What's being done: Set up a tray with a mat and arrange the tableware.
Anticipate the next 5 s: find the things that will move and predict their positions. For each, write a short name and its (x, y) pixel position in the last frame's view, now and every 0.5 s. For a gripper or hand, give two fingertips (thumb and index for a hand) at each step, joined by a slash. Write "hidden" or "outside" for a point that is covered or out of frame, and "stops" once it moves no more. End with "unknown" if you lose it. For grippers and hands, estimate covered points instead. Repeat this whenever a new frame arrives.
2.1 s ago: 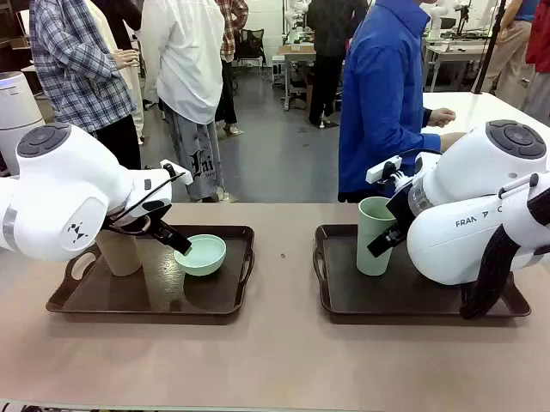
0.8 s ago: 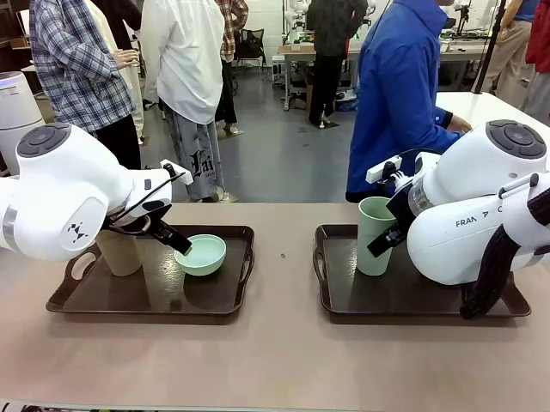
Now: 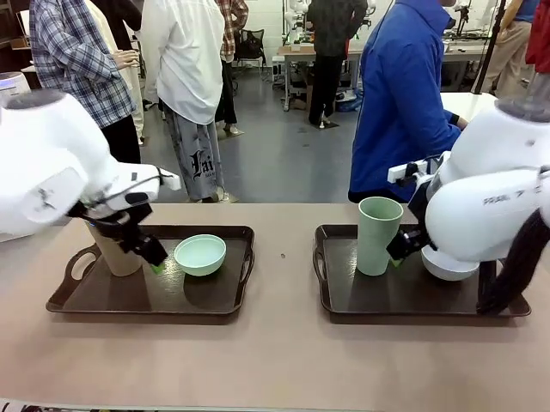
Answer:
beige cloth mat: hidden (471, 123) (470, 121) (470, 120) (465, 120) (443, 133) (416, 147) (397, 163) (388, 178) (391, 181) (394, 183)
hand on the left: outside (490, 136)/(498, 140) (483, 124)/(492, 130) (477, 112)/(486, 121) (469, 106)/(478, 117) (445, 122)/(448, 136) (405, 140)/(401, 152) (377, 155)/(370, 165) (364, 165)/(356, 176) (364, 168)/(356, 178) (365, 171)/(356, 181)
hand on the right: (466, 125)/(471, 130) (474, 108)/(478, 116) (467, 109)/(473, 116) (460, 110)/(468, 115) (457, 110)/(464, 116) (454, 111)/(454, 121) (430, 123)/(432, 132) (417, 145)/(423, 154) (417, 165)/(424, 176) (420, 168)/(427, 179) (423, 172)/(430, 181)
robot's left gripper: (165, 268)/(137, 249) (131, 223)/(95, 220) (103, 184)/(87, 204) (32, 197)/(25, 227) (28, 204)/(16, 234) (11, 206)/(3, 244) outside stops
robot's right gripper: (427, 247)/(392, 262) (467, 234)/(423, 239) (502, 246)/(482, 225) outside outside outside outside stops

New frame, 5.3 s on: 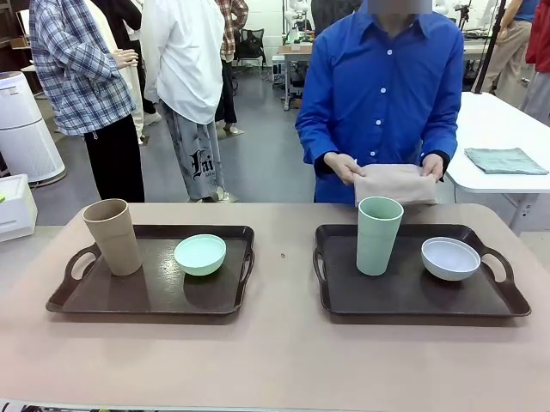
beige cloth mat: (395, 185) (382, 176) (375, 169) (371, 167) (366, 166) (368, 166) (370, 165) (363, 167) (359, 168) (355, 168) (361, 164)
hand on the left: (365, 173)/(356, 183) (359, 158)/(353, 169) (362, 145)/(356, 157) (376, 138)/(370, 148) (381, 135)/(376, 142) (379, 128)/(376, 139) (377, 121)/(376, 137) (378, 122)/(370, 136) (373, 124)/(368, 135) (369, 120)/(368, 132) (359, 120)/(360, 131)
hand on the right: (425, 173)/(431, 182) (414, 175)/(416, 183) (397, 157)/(396, 167) (383, 130)/(381, 142) (386, 129)/(382, 141) (385, 129)/(384, 140) (385, 129)/(386, 138) (374, 131)/(376, 141) (373, 130)/(372, 140) (372, 130)/(369, 141) (383, 128)/(379, 137)
robot's left gripper: outside outside (39, 143)/(30, 167) (164, 170)/(151, 155) (228, 187)/(209, 158) (218, 175)/(199, 146) (229, 187)/(213, 157) (270, 197)/(268, 167) (308, 203)/(311, 176) (309, 199)/(312, 172) (326, 213)/(327, 190)
robot's right gripper: outside outside outside (541, 278)/(491, 247) (539, 263)/(489, 240) (538, 263)/(488, 240) (520, 248)/(473, 233) (501, 243)/(456, 238) (498, 242)/(454, 238) (498, 242)/(454, 238) (492, 247)/(450, 242)

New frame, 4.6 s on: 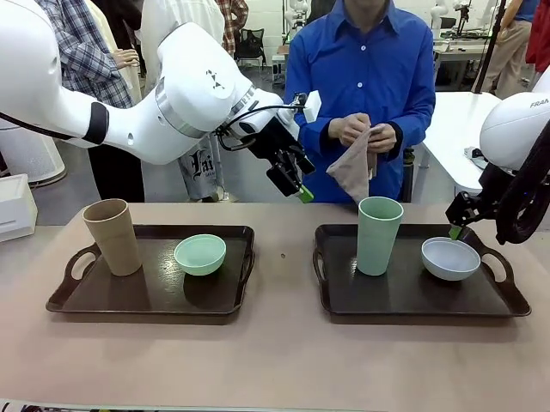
tall green cup: (377, 235) (377, 235) (377, 235) (380, 234) (381, 235) (383, 236) (385, 237) (384, 235) (382, 219) (378, 183) (374, 160)
pale blue bowl: (450, 258) (450, 258) (450, 258) (450, 258) (450, 258) (450, 258) (448, 258) (443, 256) (448, 246) (467, 225) (495, 194)
beige cloth mat: (354, 168) (362, 163) (370, 158) (379, 150) (374, 145) (367, 139) (363, 138) (379, 141) (379, 144) (363, 146) (356, 151)
hand on the left: (368, 119)/(368, 131) (357, 120)/(358, 131) (346, 121)/(347, 131) (321, 117)/(325, 127) (327, 87)/(332, 95) (346, 68)/(350, 75) (367, 74)/(369, 81) (361, 89)/(360, 96) (357, 88)/(357, 96) (363, 88)/(362, 96) (362, 97)/(357, 104)
hand on the right: (371, 130)/(369, 141) (386, 127)/(382, 136) (401, 123)/(394, 131) (427, 123)/(430, 130) (431, 140)/(431, 150) (415, 132)/(414, 145) (385, 91)/(384, 101) (405, 89)/(402, 98) (405, 93)/(402, 101) (378, 91)/(376, 99) (370, 98)/(367, 105)
robot's left gripper: (309, 200)/(312, 173) (331, 219)/(332, 196) (345, 234)/(343, 210) (362, 238)/(358, 215) (367, 248)/(364, 225) (378, 252)/(376, 230) (388, 251)/(387, 242) (388, 251)/(387, 240) (383, 245)/(381, 226) (377, 206)/(375, 184) (374, 181)/(372, 156)
robot's right gripper: (498, 242)/(454, 238) (492, 250)/(450, 245) (498, 253)/(457, 249) (499, 254)/(457, 251) (495, 258)/(454, 254) (475, 262)/(449, 259) (468, 264)/(453, 263) (461, 260)/(459, 260) (462, 260)/(460, 259) (482, 235)/(480, 235) (522, 195)/(519, 195)

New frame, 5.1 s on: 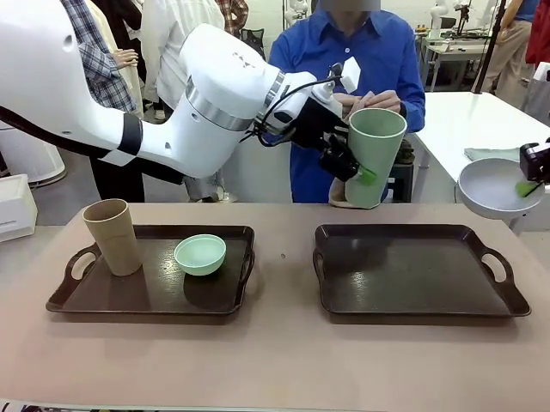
tall green cup: (373, 156) (373, 159) (373, 159) (373, 159) (373, 159) (373, 159) (373, 159) (373, 159) (373, 160) (372, 177) (370, 203)
pale blue bowl: (501, 188) (502, 190) (502, 189) (502, 189) (502, 189) (502, 189) (502, 189) (502, 189) (501, 190) (483, 205) (454, 230)
beige cloth mat: (355, 153) (365, 146) (382, 155) (394, 202) (407, 245) (415, 273) (418, 287) (418, 283) stops
hand on the left: (361, 99)/(356, 106) outside outside (310, 188)/(308, 197) (322, 248)/(321, 257) (322, 251)/(317, 262) (314, 221)/(306, 233) (309, 212)/(304, 217) (315, 199)/(311, 205) outside outside
hand on the right: (370, 100)/(366, 106) (437, 73)/(432, 86) (477, 84)/(470, 96) (509, 174)/(505, 186) (536, 246)/(537, 257) (511, 251)/(517, 262) (460, 219)/(471, 225) (451, 207)/(460, 209) (413, 200)/(422, 203) (398, 200)/(407, 204) (413, 202)/(420, 205)
robot's left gripper: (371, 180)/(369, 155) (371, 182)/(370, 157) (371, 182)/(369, 157) (371, 182)/(369, 157) (371, 182)/(369, 157) (371, 182)/(369, 157) (371, 182)/(369, 157) (371, 182)/(369, 157) (371, 182)/(369, 157) (369, 202)/(369, 178) (369, 225)/(371, 201)
robot's right gripper: (524, 194)/(521, 194) (524, 194)/(522, 194) (524, 194)/(522, 193) (524, 194)/(522, 193) (524, 194)/(522, 193) (524, 194)/(522, 193) (524, 194)/(522, 193) (524, 194)/(522, 193) (524, 194)/(522, 193) (503, 211)/(500, 211) (474, 233)/(471, 233)

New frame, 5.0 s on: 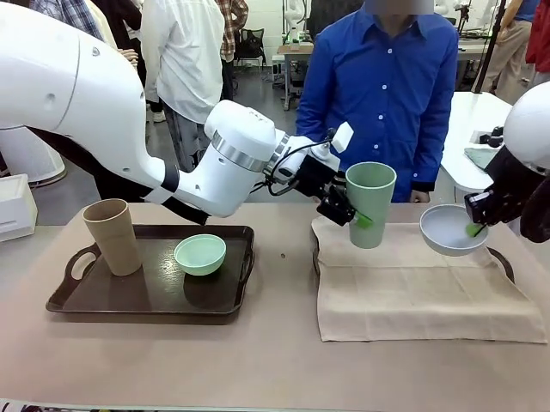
tall green cup: (370, 203) (368, 214) (368, 223) (369, 232) stops
pale blue bowl: (454, 230) (454, 244) (451, 251) (446, 256) (445, 260) (447, 261) stops
teal cloth mat: (505, 161) (505, 161) (505, 161) (505, 161) (505, 161) (505, 161) (505, 161) (506, 161) (509, 161) (487, 146) (465, 139)
hand on the left: outside outside outside outside (364, 195)/(360, 202) (417, 176)/(417, 182) (467, 162)/(463, 169) (512, 165)/(510, 173) (521, 163)/(522, 173) (502, 141)/(505, 154) (473, 134)/(476, 146)
hand on the right: (413, 202)/(420, 205) (413, 202)/(420, 205) (404, 198)/(409, 203) (390, 193)/(394, 198) (391, 177)/(396, 181) (415, 149)/(421, 149) (448, 131)/(454, 131) (471, 138)/(479, 140) (490, 142)/(499, 137) (478, 128)/(489, 125) (457, 124)/(468, 121)
robot's left gripper: (369, 225)/(371, 201) (367, 236)/(370, 214) (370, 240)/(373, 218) (366, 253)/(371, 231) (366, 254)/(371, 229) (365, 253)/(370, 228) (351, 254)/(354, 231) (310, 253)/(306, 233) (250, 209)/(230, 193) (241, 199)/(214, 185) (240, 202)/(213, 188)
robot's right gripper: (474, 233)/(471, 233) (474, 249)/(472, 249) (466, 257)/(464, 257) (462, 261)/(460, 261) (472, 264)/(451, 263) (479, 263)/(460, 263) (529, 239)/(487, 245) outside/(513, 232) outside/(542, 222) outside outside

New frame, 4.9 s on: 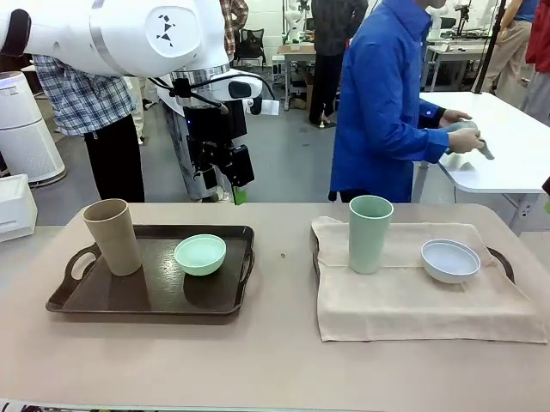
teal cloth mat: (468, 138) (454, 144) (409, 160) (328, 156) (275, 148) (230, 150) (207, 166) (201, 178) (187, 180) (183, 180) (180, 179)
hand on the left: (480, 133)/(483, 145) (448, 136)/(447, 148) (389, 148)/(385, 160) (304, 141)/(297, 151) (253, 133)/(248, 141) (217, 134)/(212, 139) (191, 145)/(186, 149) (180, 159)/(170, 166) (160, 163)/(151, 171) (153, 165)/(143, 175) (149, 163)/(140, 173)
hand on the right: (461, 123)/(471, 118) (441, 128)/(455, 130) (413, 140)/(422, 146) (343, 139)/(353, 148) (290, 135)/(298, 146) (246, 140)/(251, 154) (224, 154)/(231, 169) (223, 164)/(231, 179) (214, 164)/(223, 178) (210, 161)/(219, 176) (208, 159)/(217, 173)
robot's left gripper: (240, 202)/(213, 188) (240, 202)/(213, 188) (228, 196)/(200, 183) (157, 193)/(131, 189) (88, 170)/(69, 177) (38, 150)/(43, 179) (43, 153)/(46, 181) (28, 161)/(31, 198) outside outside outside

